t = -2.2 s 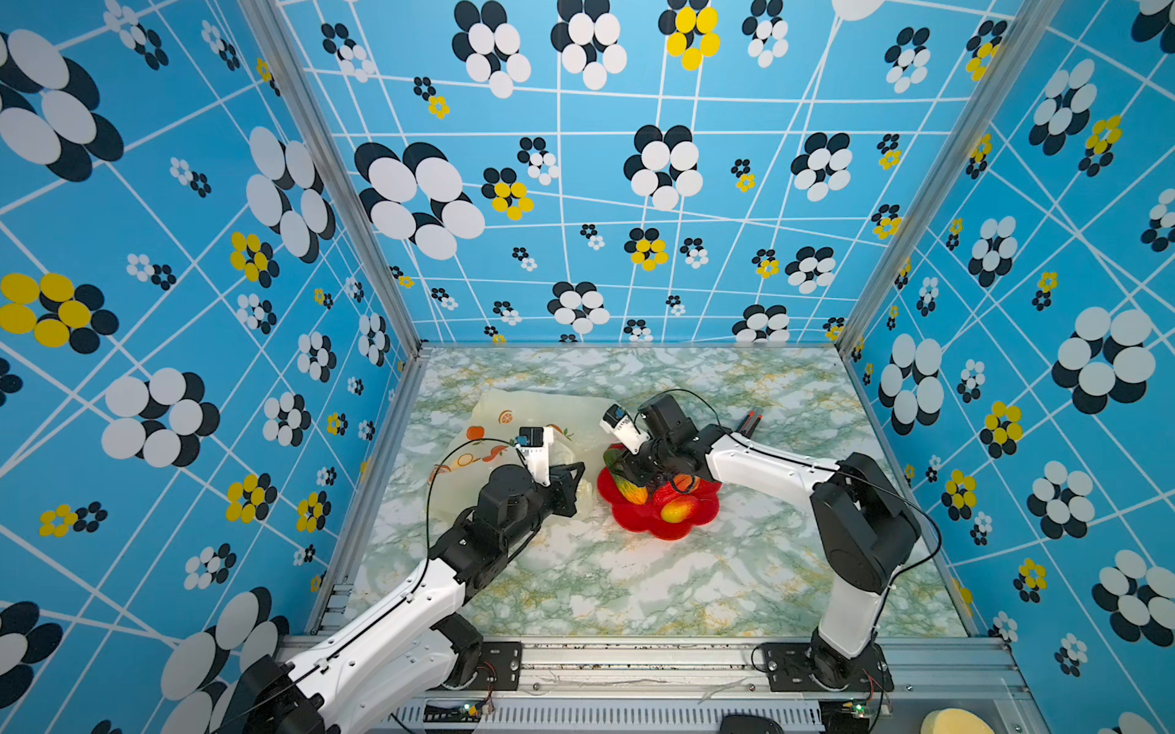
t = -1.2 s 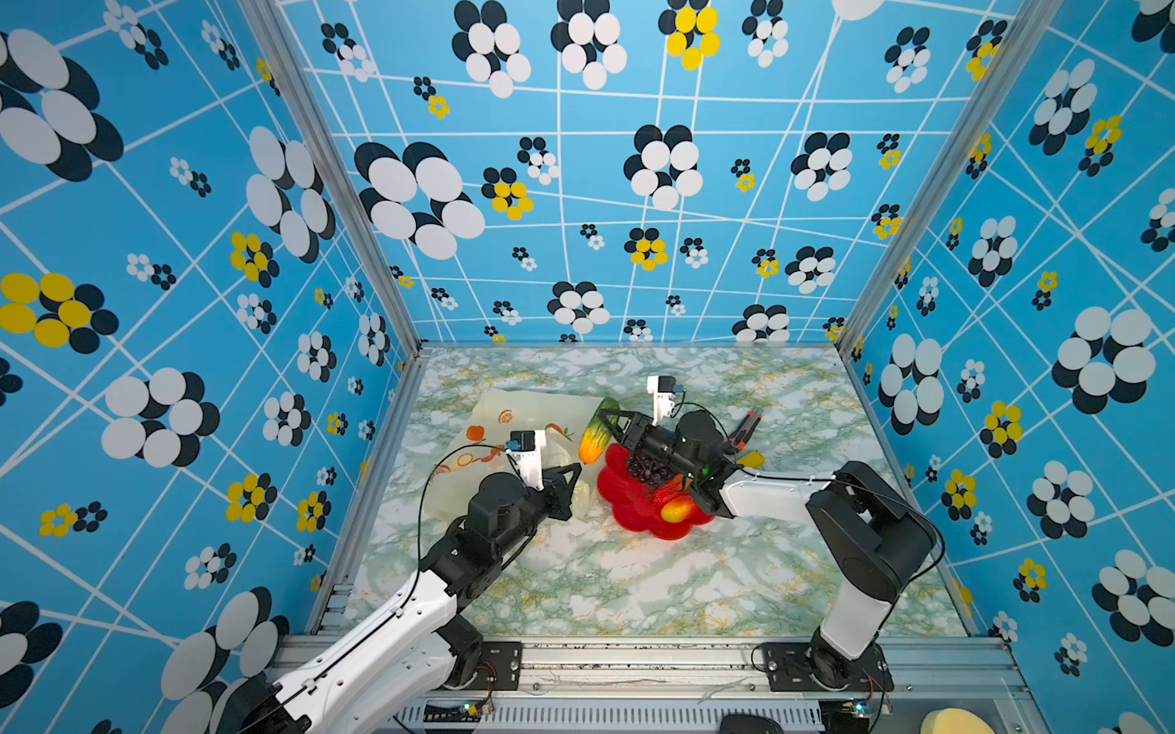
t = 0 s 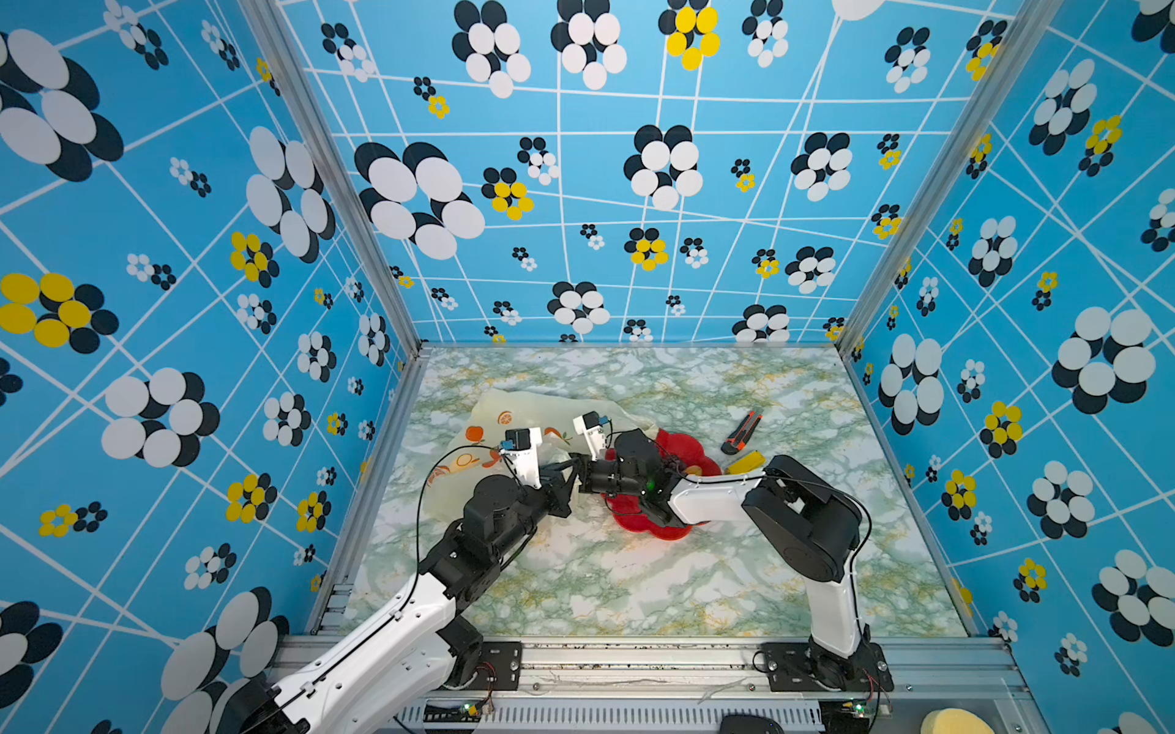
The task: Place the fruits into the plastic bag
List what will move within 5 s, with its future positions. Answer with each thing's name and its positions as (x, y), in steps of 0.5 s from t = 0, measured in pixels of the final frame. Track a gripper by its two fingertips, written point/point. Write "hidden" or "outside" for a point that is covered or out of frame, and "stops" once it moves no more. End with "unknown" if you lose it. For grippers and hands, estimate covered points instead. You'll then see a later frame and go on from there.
translucent plastic bag: (525, 455) (531, 453) (537, 452) (567, 458) (571, 460) (573, 461) (576, 461) (575, 462) stops
robot's right gripper: (536, 469)/(550, 472) (537, 475)/(553, 476) (564, 474)/(595, 459) (634, 414)/(669, 415) (616, 455)/(643, 458) (646, 413)/(670, 419) (695, 452)/(723, 464) (652, 466)/(686, 472) (642, 483)/(667, 457) (639, 489)/(655, 459) (640, 471)/(649, 461)

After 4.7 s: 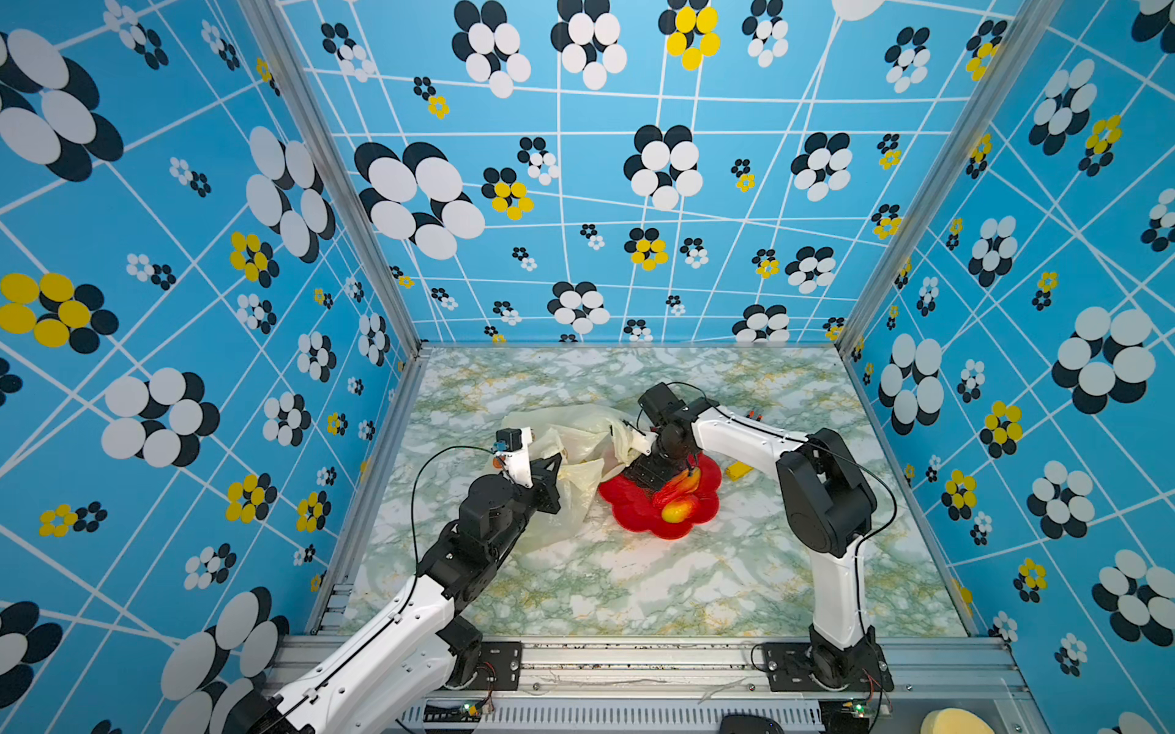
dark purple grape bunch: (648, 470) (649, 453) (648, 435) (659, 443) (677, 458) (663, 456) (627, 445) (610, 451) hidden hidden hidden
robot's left gripper: (560, 456)/(560, 456) (557, 454)/(557, 454) (557, 449)/(558, 449) (559, 447)/(559, 447) (568, 446)/(568, 446) (574, 440)/(575, 440) (582, 441)/(582, 441) (581, 440)/(581, 440) (593, 441)/(593, 441) (620, 482)/(620, 482) (580, 447)/(580, 447)
robot's right gripper: (638, 485)/(652, 460) (640, 468)/(648, 459) (634, 438)/(642, 432) (645, 436)/(654, 433) (668, 469)/(678, 466) (662, 433)/(668, 430) (597, 419)/(603, 417) (592, 455)/(596, 452) (579, 466)/(584, 463) (564, 443)/(573, 442) (564, 496)/(576, 497)

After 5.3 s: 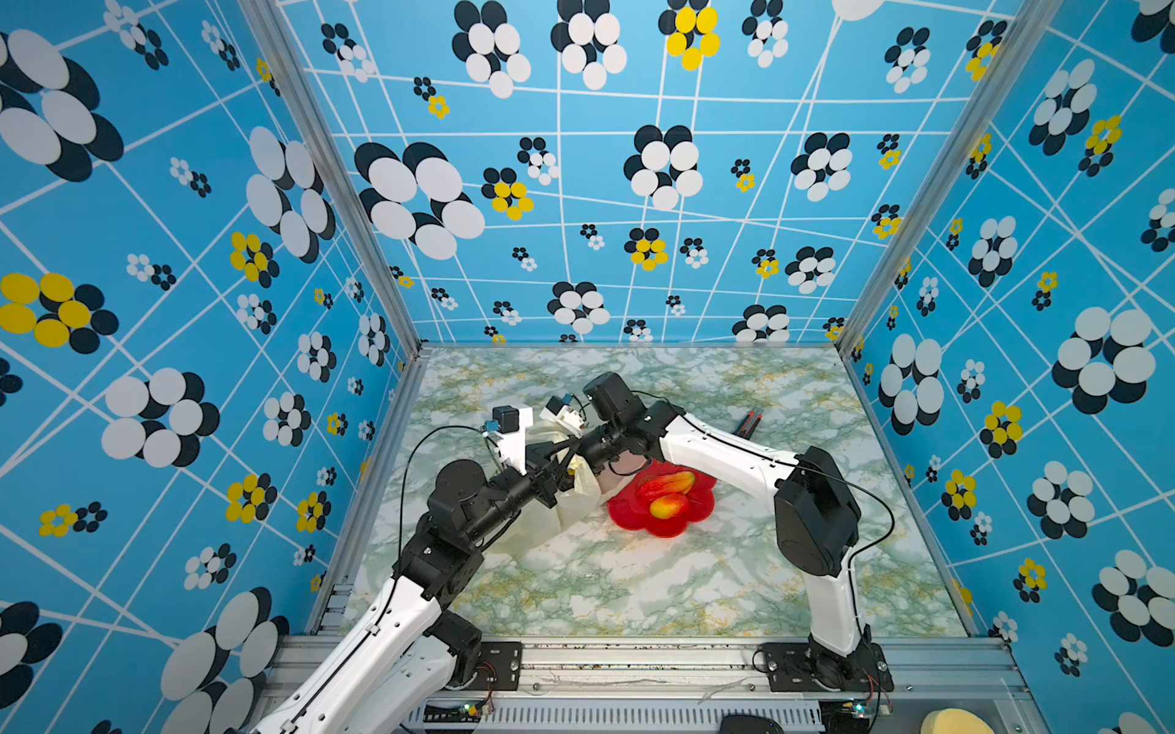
robot's left gripper: (577, 441)/(577, 441) (569, 445)/(569, 446) (559, 448)/(559, 448) (556, 450)/(556, 450) stops
robot's right gripper: (528, 480)/(552, 479) (539, 469)/(568, 459) (555, 456)/(587, 434) (577, 441)/(610, 411) (598, 415)/(637, 391) (695, 402)/(730, 414) (677, 484)/(706, 498) (662, 487)/(690, 497) (648, 477)/(680, 489) (639, 467)/(672, 475) (645, 469)/(678, 474)

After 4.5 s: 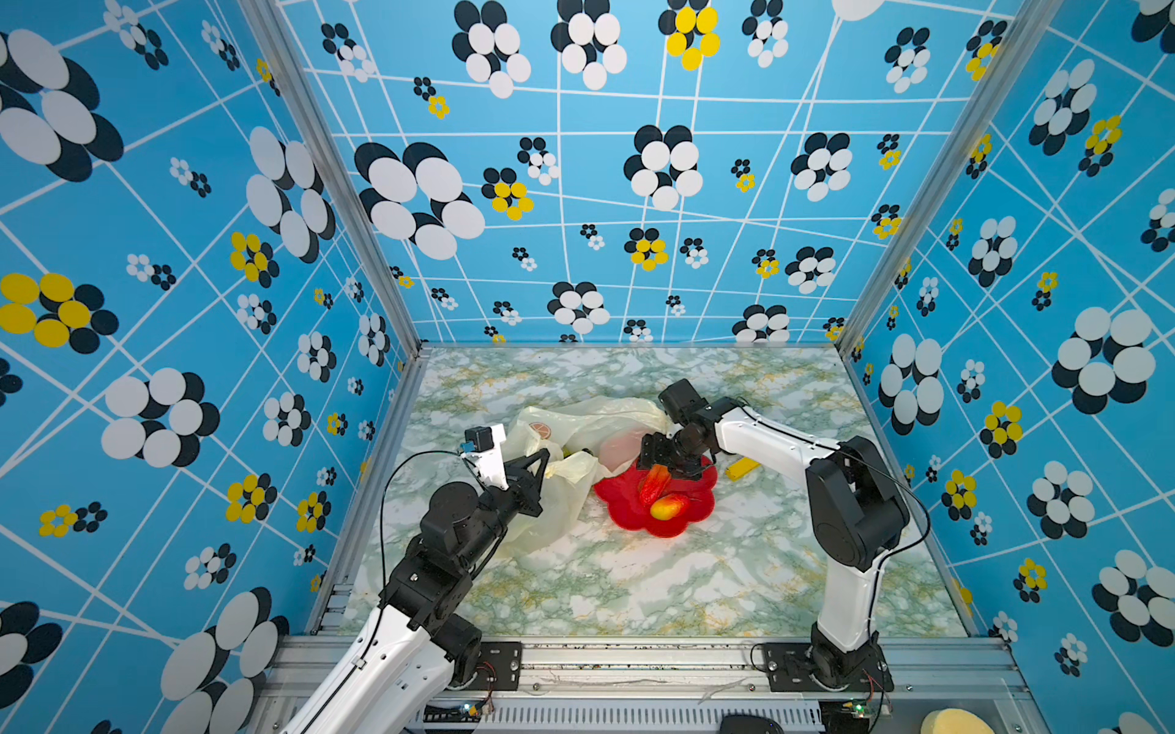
long orange-red fruit: (657, 481) (657, 481) (657, 481) (656, 478) (654, 473) (654, 469) (655, 461) (658, 451) (658, 440) (655, 422) (630, 418)
robot's left gripper: (547, 452)/(548, 452) (547, 452)/(548, 452) (545, 452)/(545, 452) (544, 454)/(544, 454) (544, 454)/(544, 454) (544, 456)/(544, 456) (549, 458)/(550, 458) (556, 458)/(556, 458) (567, 463)/(567, 463) stops
robot's right gripper: (638, 467)/(671, 475) (645, 469)/(678, 474) (646, 475)/(678, 480) (644, 471)/(669, 476) (644, 457)/(658, 460) (643, 453)/(656, 456) (647, 446)/(659, 449) (652, 430)/(663, 432) (653, 421)/(665, 422) (648, 406)/(659, 407) (621, 402)/(631, 403)

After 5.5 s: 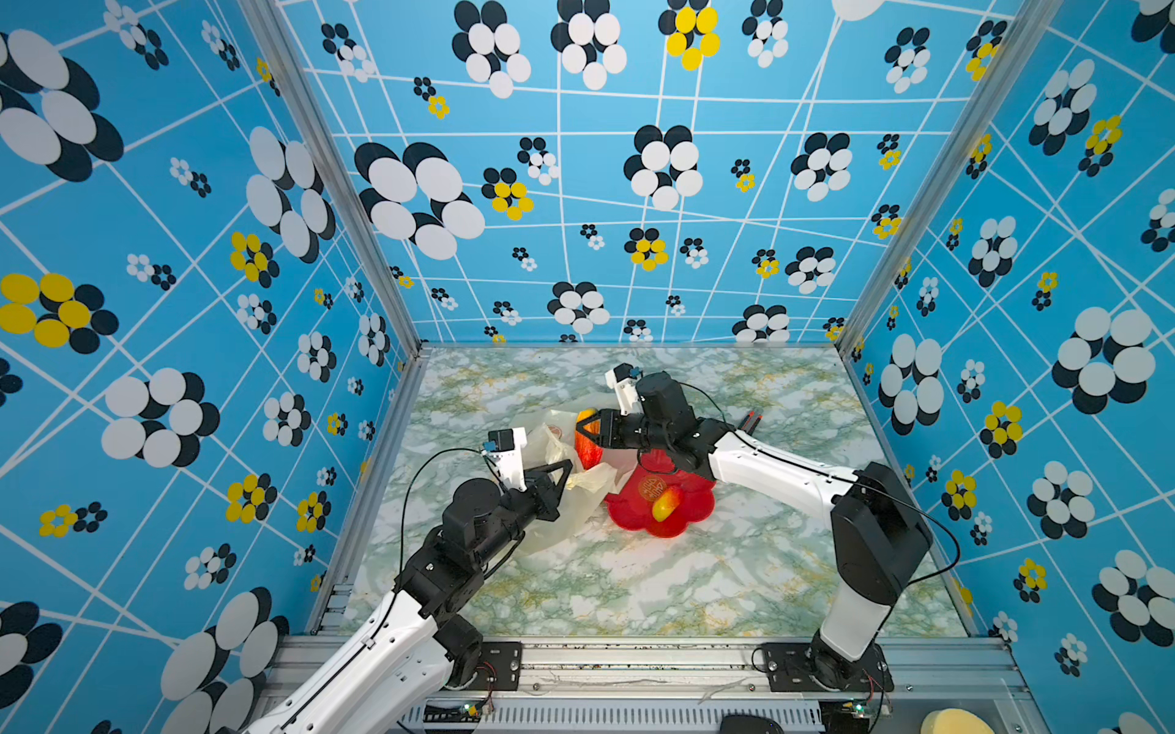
long orange-red fruit: (587, 440) (584, 472) hidden hidden hidden hidden hidden hidden hidden hidden hidden
robot's right gripper: (577, 427)/(587, 428) (558, 430)/(575, 432) (553, 436)/(584, 437) (592, 420)/(630, 413) (639, 421)/(683, 415) (665, 436)/(711, 434) (655, 461)/(698, 460) (649, 486)/(691, 487) (647, 495)/(688, 496) (643, 504)/(678, 505) (646, 493)/(672, 492)

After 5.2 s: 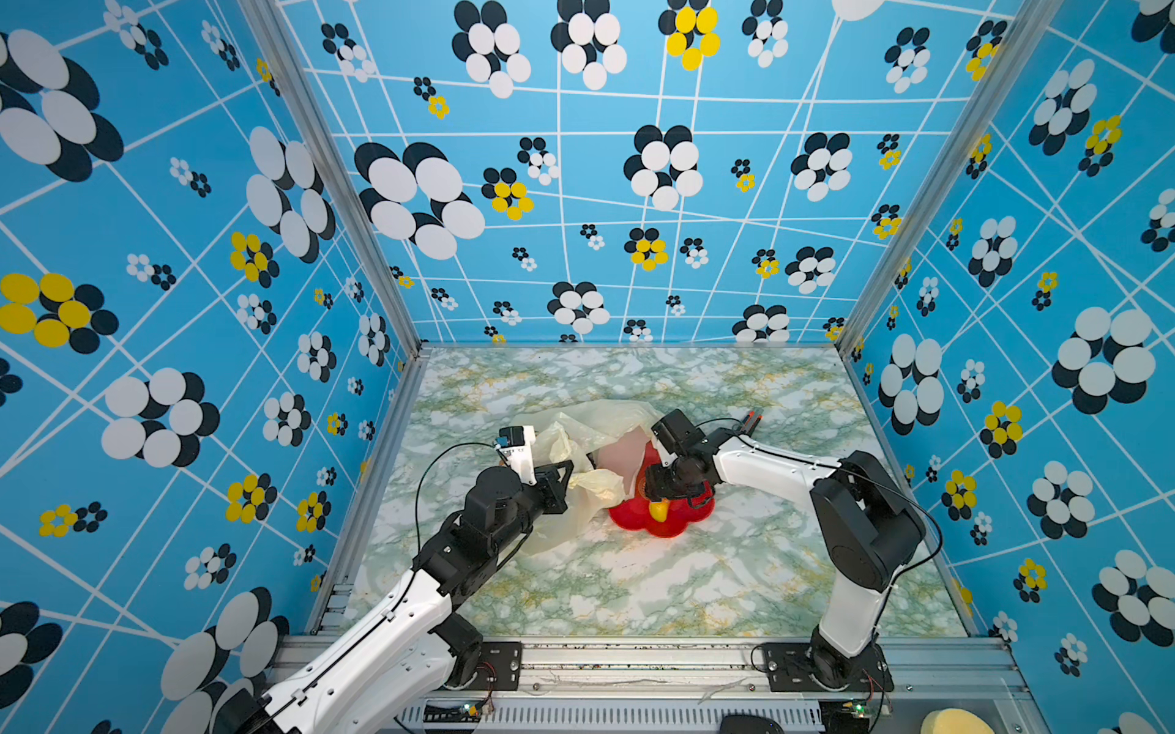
small red-yellow mango: (659, 503) (646, 498) (647, 486) (654, 461) (644, 429) (628, 424) (582, 445) (583, 463) (599, 481) stops
robot's left gripper: (572, 464)/(572, 464) (583, 450)/(583, 450) (576, 449)/(576, 449) (569, 453)/(569, 452) (572, 459)/(572, 459) (571, 462)/(572, 462) (570, 464)/(570, 464) (549, 459)/(549, 459) (549, 461)/(549, 461) stops
robot's right gripper: (647, 493)/(670, 491) (630, 486)/(648, 485) (631, 483)/(646, 485) (647, 451)/(661, 454) (644, 398)/(657, 400) (614, 404)/(628, 404) (569, 427)/(583, 426) (536, 451)/(558, 445) (541, 452)/(564, 444) (587, 426)/(621, 395) (629, 437)/(662, 401)

